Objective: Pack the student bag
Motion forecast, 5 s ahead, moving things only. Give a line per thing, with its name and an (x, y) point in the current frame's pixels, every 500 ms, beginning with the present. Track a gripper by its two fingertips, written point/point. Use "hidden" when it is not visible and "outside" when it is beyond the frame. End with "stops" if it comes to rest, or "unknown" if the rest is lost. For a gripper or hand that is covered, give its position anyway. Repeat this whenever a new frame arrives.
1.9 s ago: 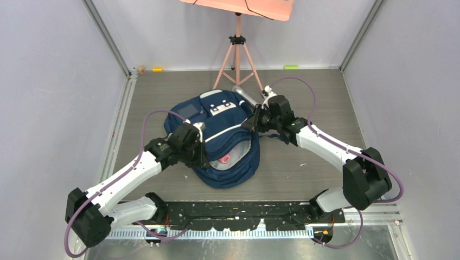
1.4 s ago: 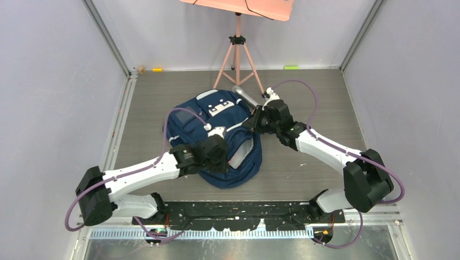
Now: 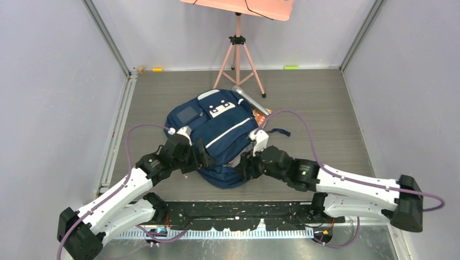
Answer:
robot's left gripper: (199, 166)/(214, 161) (203, 166)/(215, 161) (205, 158)/(207, 158) (191, 153)/(192, 153) (181, 148)/(183, 147) (220, 143)/(229, 152) (228, 145)/(230, 147) (227, 147)/(228, 147) (226, 149)/(226, 149) (218, 148)/(220, 150) (230, 124)/(245, 140)
robot's right gripper: (235, 169)/(245, 162) (228, 170)/(237, 164) (227, 165)/(228, 165) (229, 166)/(230, 165) (239, 168)/(240, 167) (238, 166)/(239, 165) (241, 162)/(242, 162) (250, 157)/(251, 156) (262, 146)/(264, 145) (260, 139)/(261, 139) (260, 141)/(261, 140)

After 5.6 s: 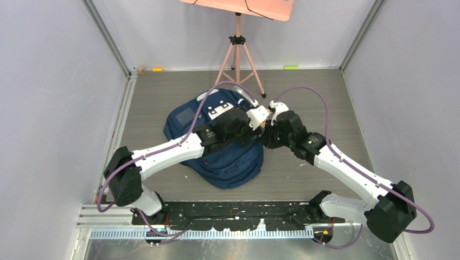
navy blue backpack: (216, 137) (214, 140) (210, 143) (208, 146) stops
robot's left gripper: (244, 123)/(253, 134) (245, 135)/(245, 135) (234, 145)/(235, 145) (227, 150)/(228, 151) (225, 150)/(226, 150) (217, 148)/(231, 159) (203, 134)/(221, 141) (172, 143)/(189, 138) (173, 151)/(185, 146) (179, 150)/(180, 149) (179, 150)/(180, 150)
robot's right gripper: (262, 139)/(263, 139) (260, 138)/(261, 138) (252, 138)/(253, 137) (244, 130)/(245, 129) (240, 127)/(241, 127) (249, 121)/(263, 116) (238, 128)/(249, 123) (228, 140)/(236, 134) (230, 144)/(236, 139) (232, 148)/(237, 144) (234, 149)/(237, 147)

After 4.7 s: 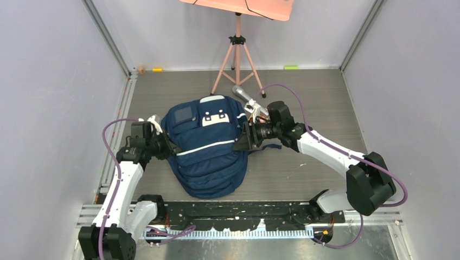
robot's left gripper: (179, 150)/(180, 150) (179, 150)/(180, 150) (179, 150)/(180, 150) (178, 150)/(179, 150) (177, 149)/(178, 149) (176, 149)/(177, 148) (175, 148)/(176, 148) (174, 148)/(175, 147) (172, 147)/(173, 146) (167, 145)/(177, 140) (164, 130)/(180, 128)
robot's right gripper: (233, 149)/(237, 145) (234, 149)/(236, 148) (239, 149)/(240, 149) (239, 156)/(239, 156) (234, 166)/(235, 166) (219, 170)/(219, 169) (205, 171)/(205, 170) (188, 175)/(188, 174) (183, 175)/(183, 175) (177, 174)/(186, 163) (241, 119)/(259, 118)

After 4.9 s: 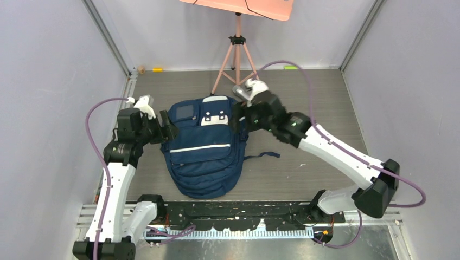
small orange notebook: hidden (260, 118) (261, 119) (268, 128) (274, 136) (276, 139) (277, 139) (277, 139) (277, 139) (274, 139) (273, 141)
robot's left gripper: (163, 132)/(179, 129) (165, 124)/(182, 122) (163, 123)/(181, 123) (162, 123)/(180, 123) (163, 123)/(181, 123) (210, 116)/(226, 121) (256, 128)/(270, 131) (265, 133)/(277, 135) (268, 138)/(273, 139) (266, 139)/(268, 139) (266, 139)/(267, 139)
robot's right gripper: (228, 125)/(246, 120) (263, 125)/(276, 129) (261, 123)/(269, 128) (263, 122)/(264, 122) (278, 140)/(278, 140) (286, 142)/(296, 146) (289, 140)/(300, 148) (285, 132)/(299, 141) (279, 130)/(289, 139) (277, 131)/(283, 136) (272, 138)/(276, 142)

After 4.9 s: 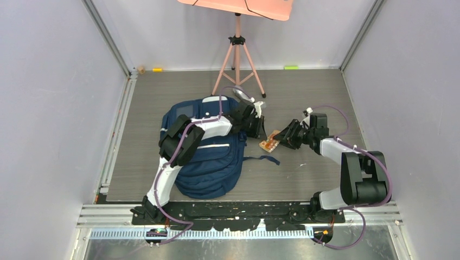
navy blue backpack: (204, 147) (204, 147) (204, 147) (204, 147) (204, 147) (204, 147) (205, 148) (212, 147) stops
small orange notebook: (272, 141) (280, 139) (289, 136) (286, 138) (276, 143) (267, 147) (250, 152) (234, 157) (232, 155) (233, 154) (230, 144)
robot's left gripper: (266, 139)/(267, 139) (266, 140)/(267, 140) (261, 125)/(270, 130) (227, 128)/(238, 140) (199, 148)/(211, 164) (196, 148)/(203, 157) (201, 146)/(201, 146) (224, 141)/(225, 142) stops
robot's right gripper: (273, 138)/(277, 142) (273, 144)/(275, 146) (290, 134)/(293, 136) (285, 138)/(288, 140) (277, 146)/(279, 147) (266, 151)/(268, 152) (249, 154)/(252, 155) (230, 162)/(232, 162) (232, 155)/(234, 156) (233, 155)/(236, 157) (230, 140)/(232, 141)

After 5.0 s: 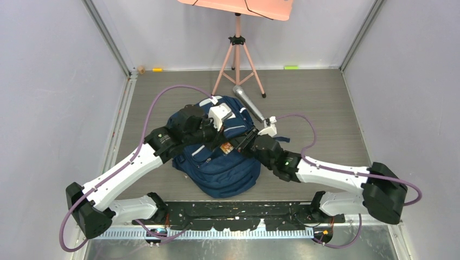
robot's left gripper: (227, 139)/(227, 139) (227, 136)/(227, 137) (228, 138)/(228, 138) (215, 129)/(231, 141) (186, 148)/(199, 146) (189, 153)/(197, 151) (192, 153)/(194, 152) (191, 152)/(192, 152) (186, 147)/(187, 147) (182, 139)/(185, 138) (210, 132)/(223, 140)
robot's right gripper: (229, 139)/(231, 141) (222, 133)/(229, 137) (241, 142)/(251, 147) (238, 158)/(250, 158) (205, 168)/(219, 165) (200, 169)/(213, 166) (207, 167)/(214, 166) (213, 166)/(213, 166) (234, 153)/(234, 153) (246, 148)/(246, 148) (248, 148)/(248, 148)

